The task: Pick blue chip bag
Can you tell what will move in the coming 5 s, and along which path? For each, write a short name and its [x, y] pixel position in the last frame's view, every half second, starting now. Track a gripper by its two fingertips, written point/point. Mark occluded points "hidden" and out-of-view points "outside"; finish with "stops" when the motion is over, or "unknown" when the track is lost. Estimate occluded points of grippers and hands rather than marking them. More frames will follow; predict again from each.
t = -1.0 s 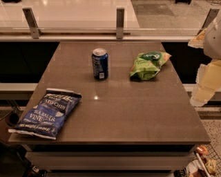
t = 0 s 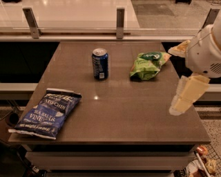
blue chip bag: [48, 114] [48, 114] [48, 114] [48, 114] [48, 114] [48, 114] [48, 114] [47, 114] [47, 114] [45, 114] [42, 113]
robot gripper: [169, 51]/[172, 113] [144, 55]/[144, 119] [120, 56]/[119, 118] [103, 57]/[102, 117] [95, 60]/[95, 118] [86, 62]/[87, 120] [77, 69]/[80, 125] [66, 75]/[70, 132] [51, 80]/[57, 137] [44, 84]/[50, 141] [40, 93]/[45, 136]

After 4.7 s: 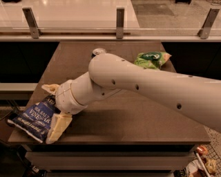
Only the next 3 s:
blue chip bag: [44, 114] [42, 112] [40, 109] [38, 106] [37, 105] [37, 105] [37, 102]
robot gripper: [42, 86]/[48, 142] [39, 97]/[43, 134] [37, 102]/[42, 126] [36, 104]/[42, 120] [36, 103]/[41, 119] [36, 102]/[42, 118] [39, 99]/[46, 114]

